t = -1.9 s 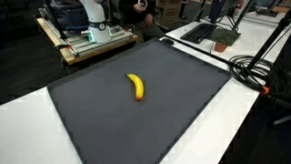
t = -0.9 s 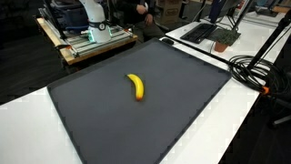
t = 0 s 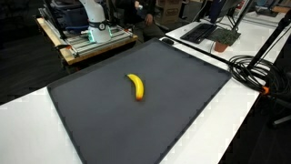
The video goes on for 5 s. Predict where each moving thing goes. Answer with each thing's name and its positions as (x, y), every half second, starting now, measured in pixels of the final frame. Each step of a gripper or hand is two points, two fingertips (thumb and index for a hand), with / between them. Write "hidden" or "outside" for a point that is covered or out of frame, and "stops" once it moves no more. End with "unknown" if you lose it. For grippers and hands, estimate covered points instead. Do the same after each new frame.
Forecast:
human hand on the left: (138, 3)/(138, 8) (139, 6)/(140, 11) (140, 10)/(141, 16) (137, 13)/(139, 18) (136, 14)/(138, 19) outside outside (140, 9)/(143, 13) (137, 10)/(140, 14) (135, 12)/(139, 16) (140, 13)/(143, 18)
gripper: (139, 15)/(143, 18) (136, 23)/(135, 26) (137, 35)/(131, 35) (136, 38)/(128, 37) (132, 49)/(121, 45) (132, 51)/(120, 48) (131, 57)/(116, 53) (124, 60)/(108, 57) (128, 60)/(111, 59) (133, 58)/(117, 59) (134, 58)/(119, 59)

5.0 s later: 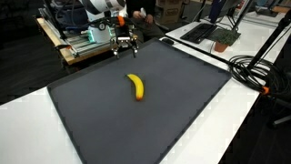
yellow banana: (138, 86) (138, 86) (138, 86) (138, 86) (137, 86) (132, 87) (126, 87) (125, 87) (126, 86) (129, 79) (132, 72)
human hand on the left: (140, 13)/(143, 18) (140, 17)/(142, 21) (140, 19)/(142, 23) (140, 20)/(142, 25) (141, 22)/(142, 26) (141, 21)/(143, 25) (142, 19)/(144, 24) (142, 18)/(145, 24) (143, 12)/(146, 17) (145, 7)/(147, 12) (144, 10)/(146, 14)
gripper: (134, 58)/(119, 59) (139, 60)/(124, 62) (140, 67)/(125, 69) (139, 72)/(124, 74) (139, 76)/(125, 78) (137, 78)/(131, 79) (136, 79)/(134, 79) (137, 78)/(135, 79) (138, 78)/(136, 78) (140, 70)/(138, 70) (143, 63)/(141, 64)

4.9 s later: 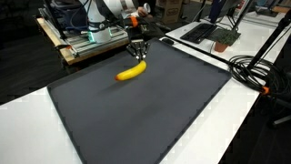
yellow banana: (132, 72) (132, 73) (133, 74) (134, 75) (134, 75) (134, 75) (134, 75) (134, 77) (134, 83) (133, 87) (133, 87)
human hand on the left: (144, 9)/(146, 14) (142, 13)/(146, 17) (142, 14)/(146, 18) (142, 14)/(145, 18) (141, 14)/(145, 18) (142, 14)/(145, 19) (142, 15)/(145, 19) (141, 18)/(145, 22) stops
gripper: (143, 63)/(141, 64) (143, 64)/(141, 64) (145, 64)/(143, 65) (144, 66)/(142, 66) (144, 66)/(142, 66) (144, 66)/(142, 66) (144, 66)/(142, 66) (144, 68)/(142, 68) (144, 73)/(142, 74) (144, 76)/(141, 77) (147, 72)/(137, 74)

